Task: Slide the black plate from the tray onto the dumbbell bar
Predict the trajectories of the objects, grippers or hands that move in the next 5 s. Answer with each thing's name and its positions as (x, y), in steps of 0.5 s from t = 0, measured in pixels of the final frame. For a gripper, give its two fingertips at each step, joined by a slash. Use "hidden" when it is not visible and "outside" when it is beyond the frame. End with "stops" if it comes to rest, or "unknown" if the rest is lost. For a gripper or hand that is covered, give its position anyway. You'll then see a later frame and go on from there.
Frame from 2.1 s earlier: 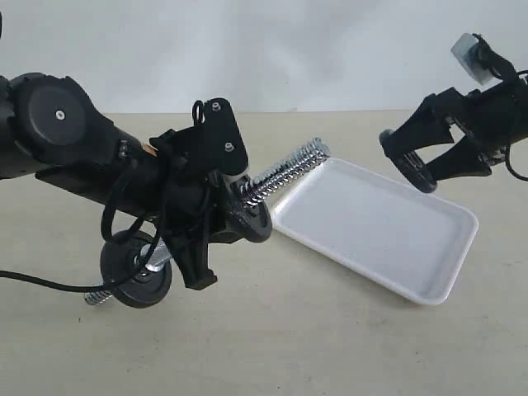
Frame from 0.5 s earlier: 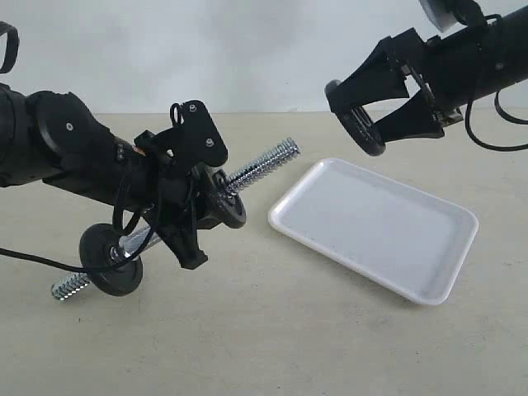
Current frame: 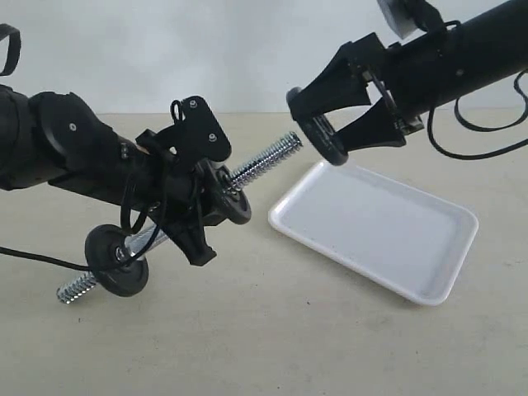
black weight plate: (317, 126) (312, 132) (316, 135) (317, 137) (318, 138) (315, 139) (305, 145) (291, 156) (280, 170) (270, 182) (261, 178)
chrome dumbbell bar with plates: (174, 223) (181, 227) (181, 229) (185, 231) (189, 234) (193, 231) (194, 229) (194, 229) (193, 231) (191, 233) (191, 227)
robot's left gripper: (217, 198)/(225, 214) (224, 201)/(232, 217) (224, 203)/(232, 220) (224, 203)/(233, 220) (236, 210)/(244, 227) (236, 208)/(245, 225) (238, 198)/(247, 216) (238, 196)/(247, 213) (239, 200)/(247, 217) stops
robot's right gripper: (295, 108)/(331, 139) (288, 113)/(324, 143) (292, 120)/(330, 146) (295, 125)/(333, 152) (293, 123)/(331, 151) (293, 124)/(331, 152) (286, 122)/(324, 153) (260, 142)/(304, 161) (261, 161)/(304, 169) (257, 161)/(305, 164) (319, 84)/(369, 79)

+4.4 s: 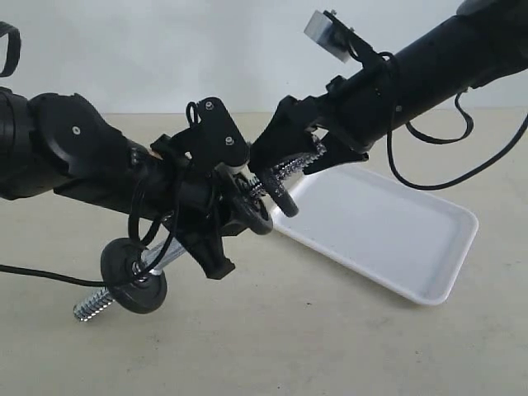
black weight plate: (272, 183) (263, 179) (254, 174) (241, 196) (249, 178) (249, 153) (247, 135) (245, 153) (251, 157) stops
chrome dumbbell bar with plates: (191, 234) (191, 228) (191, 222) (182, 261) (207, 250) (216, 221) (216, 196) (210, 202) (209, 202) (210, 196) (210, 196)
robot's left gripper: (237, 203)/(246, 220) (238, 203)/(247, 220) (237, 197)/(247, 214) (225, 220)/(238, 230) (237, 210)/(253, 214) (250, 185)/(265, 187) (239, 163)/(253, 164) (236, 176)/(251, 177) stops
robot's right gripper: (257, 161)/(306, 166) (301, 116)/(349, 110) outside/(436, 5) (376, 21)/(426, 30) (372, 43)/(419, 53) (364, 79)/(407, 86) (363, 76)/(405, 82) (360, 70)/(403, 75) (359, 66)/(402, 72) (357, 58)/(399, 65) (357, 57)/(400, 63)

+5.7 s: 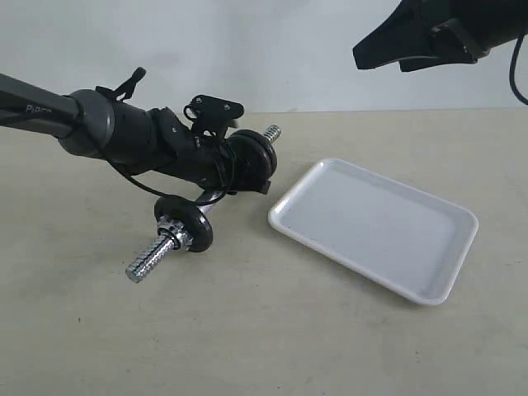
robot's left gripper: (238, 176)/(253, 181) (236, 156)/(256, 163) (235, 155)/(256, 162) (237, 138)/(258, 144) (244, 113)/(267, 118) (247, 54)/(270, 58) (244, 17)/(247, 18) outside outside stops
robot's right gripper: (357, 57)/(400, 63) (357, 57)/(400, 63) (357, 56)/(399, 62) (357, 56)/(400, 62) (357, 56)/(400, 61) (357, 54)/(400, 62) (353, 61)/(392, 75) (367, 30)/(368, 31) outside outside outside

